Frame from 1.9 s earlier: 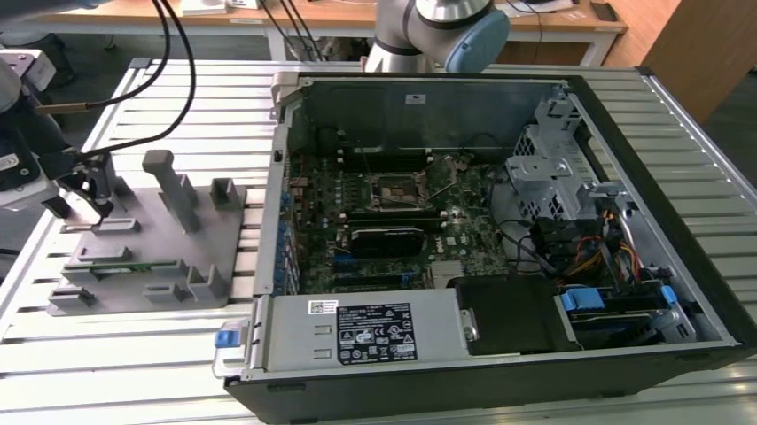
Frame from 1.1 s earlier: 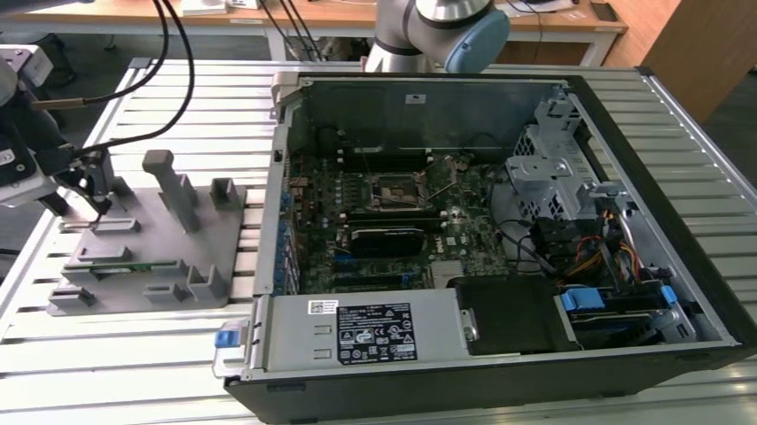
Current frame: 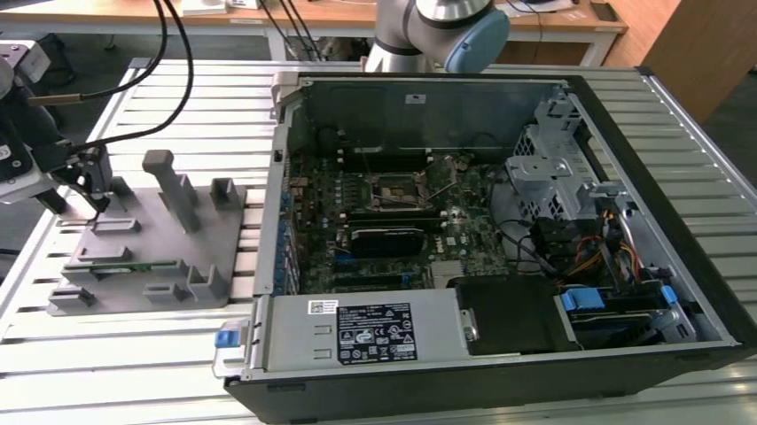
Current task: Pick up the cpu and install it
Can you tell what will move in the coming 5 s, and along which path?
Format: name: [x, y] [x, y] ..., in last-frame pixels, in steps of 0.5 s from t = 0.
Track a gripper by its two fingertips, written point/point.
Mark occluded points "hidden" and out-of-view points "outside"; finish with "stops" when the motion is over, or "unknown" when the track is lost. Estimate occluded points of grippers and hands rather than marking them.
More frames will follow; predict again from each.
square metallic CPU: [76, 209] [75, 207] [73, 204] [72, 202] [70, 199] [62, 192] [56, 184] [46, 173] [36, 162] [26, 151] [16, 138]
gripper: [101, 217]/[64, 218] [101, 216]/[64, 217] [100, 214]/[63, 216] [98, 212]/[60, 213] [95, 207]/[56, 208] [89, 200]/[50, 202] [83, 191]/[43, 193] [76, 181]/[34, 182] [68, 171]/[25, 172] [60, 160]/[16, 161] [51, 147]/[6, 148]

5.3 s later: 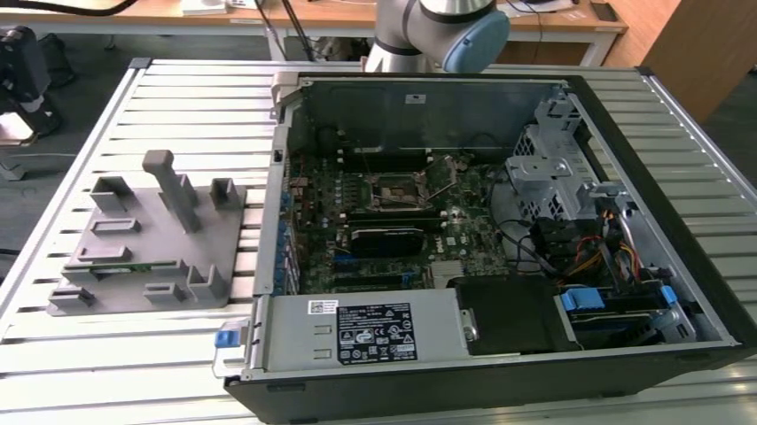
square metallic CPU: [11, 130] [4, 119] [9, 112] [32, 112] [55, 112] [79, 112] [105, 112] [131, 113] [156, 114] [180, 114] [203, 114]
gripper: [44, 138]/outside [34, 123]/outside [40, 121]/outside [64, 120]/[17, 121] [88, 120]/[41, 121] [113, 120]/[66, 121] [137, 120]/[91, 121] [161, 121]/[115, 122] [185, 121]/[140, 122] [208, 122]/[164, 123] [230, 122]/[187, 123]

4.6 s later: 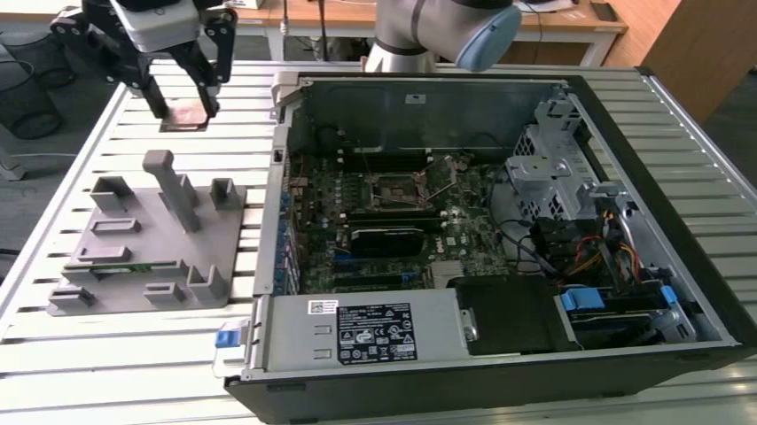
square metallic CPU: [184, 114] [208, 114] [232, 114] [255, 114] [278, 114] [299, 113] [317, 112] [333, 111] [347, 110] [359, 109] [370, 107]
gripper: [212, 122]/[168, 123] [235, 122]/[191, 123] [257, 122]/[214, 123] [279, 122]/[237, 123] [301, 122]/[260, 123] [323, 121]/[281, 122] [339, 119]/[299, 120] [355, 117]/[315, 118] [369, 116]/[330, 116] [379, 115]/[339, 115] [389, 113]/[350, 113]

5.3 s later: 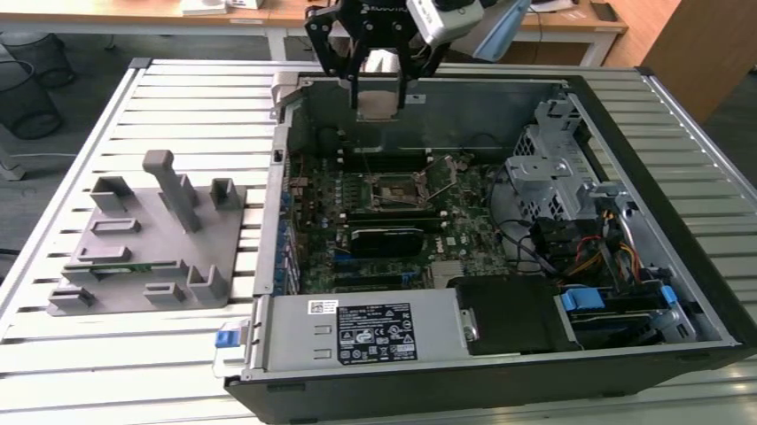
square metallic CPU: [377, 106] [388, 105] [396, 104] [400, 104] stops
gripper: [395, 112]/[357, 112] [405, 111]/[367, 111] [414, 110]/[376, 111] [418, 110]/[380, 110] [418, 110]/[381, 110] [419, 111]/[381, 110] [420, 112]/[382, 109] [420, 113]/[382, 109] stops

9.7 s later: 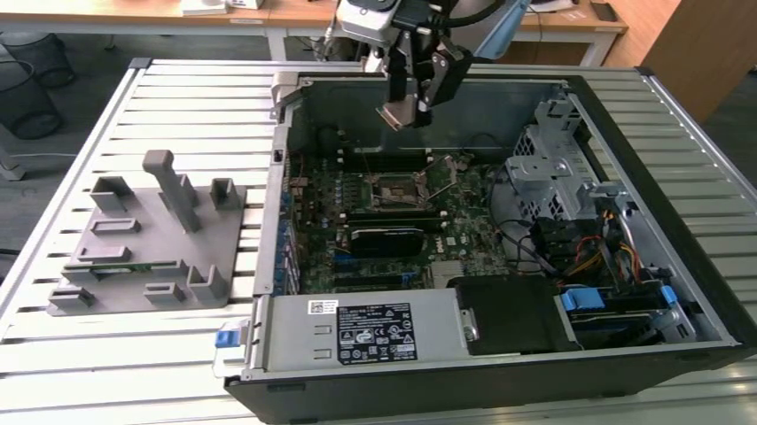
square metallic CPU: [402, 112] [402, 113] [402, 114] [402, 116] [403, 119] [403, 122] [403, 124] [404, 126] [404, 127] stops
gripper: [418, 131]/[397, 110] [417, 133]/[398, 111] [415, 135]/[400, 112] [414, 135]/[401, 112] [412, 138]/[401, 115] [410, 142]/[401, 119] [408, 146]/[401, 122] [408, 146]/[401, 122] [407, 148]/[401, 124] [411, 150]/[404, 126] [413, 151]/[406, 128]

